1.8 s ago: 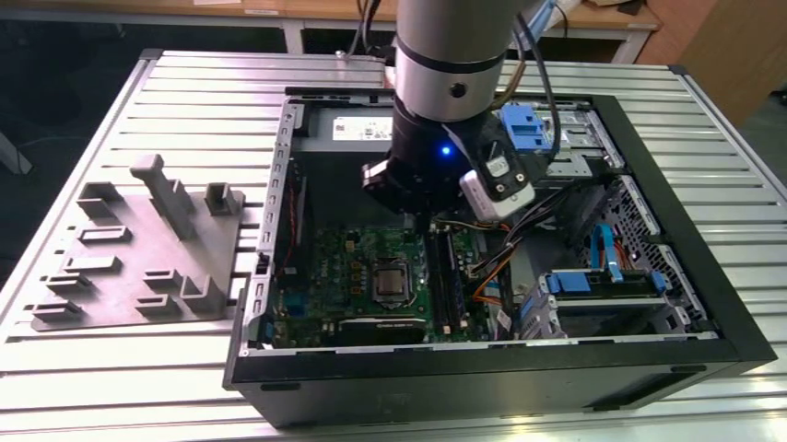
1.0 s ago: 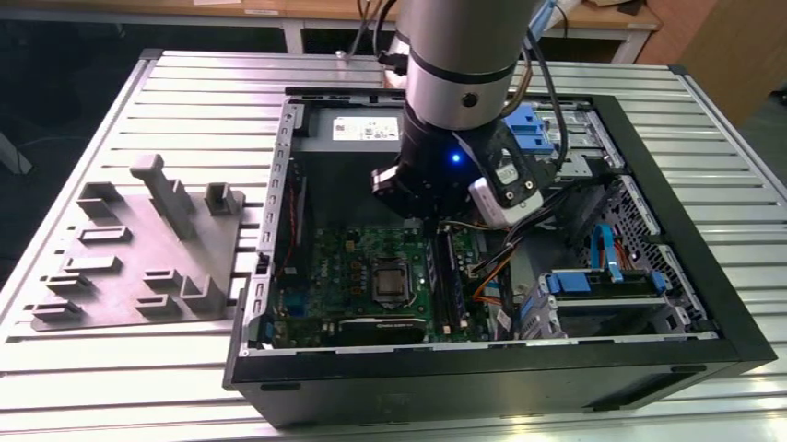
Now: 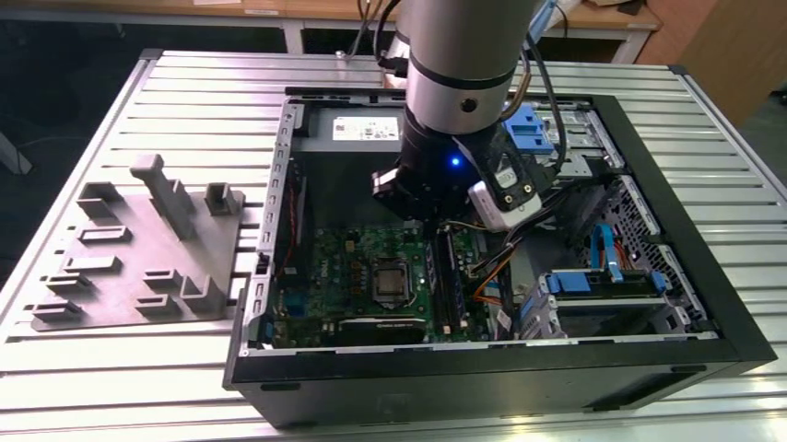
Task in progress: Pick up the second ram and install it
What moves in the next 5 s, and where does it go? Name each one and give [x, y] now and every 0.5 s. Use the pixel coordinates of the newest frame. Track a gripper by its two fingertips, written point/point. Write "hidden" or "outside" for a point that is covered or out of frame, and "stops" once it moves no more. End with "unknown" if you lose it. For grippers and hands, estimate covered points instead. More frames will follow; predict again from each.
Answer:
RAM module: [432, 250] [431, 253] [430, 257] [431, 257] [433, 258] [435, 259] [435, 262] [435, 265] [437, 267] [440, 269] [443, 272]
gripper: [429, 233]/[427, 233] [428, 235]/[426, 235] [427, 238]/[426, 238] [428, 240]/[427, 240] [430, 241]/[429, 241] [433, 243]/[431, 243] [433, 246]/[431, 246] [433, 250]/[432, 250] [434, 254]/[432, 254] [437, 256]/[436, 256] [442, 259]/[440, 259]

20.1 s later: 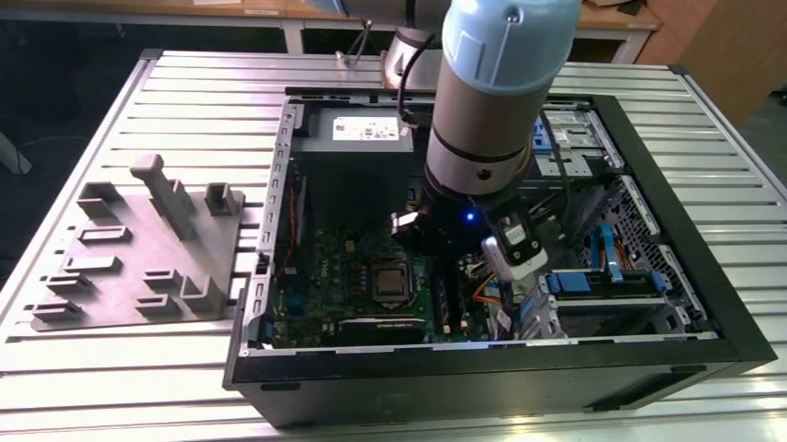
gripper: [447, 266]/[435, 266] [450, 259]/[437, 259] [452, 252]/[439, 252] [452, 250]/[439, 251] [452, 250]/[439, 250] [451, 250]/[441, 250] [446, 250]/[446, 250] stops

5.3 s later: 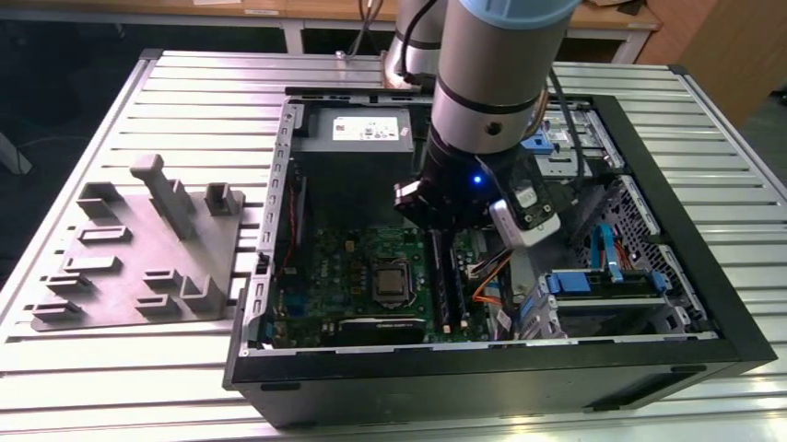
gripper: [445, 242]/[445, 242] [446, 240]/[445, 240] [448, 240]/[447, 240] [445, 232]/[445, 232] [443, 227]/[443, 227] stops

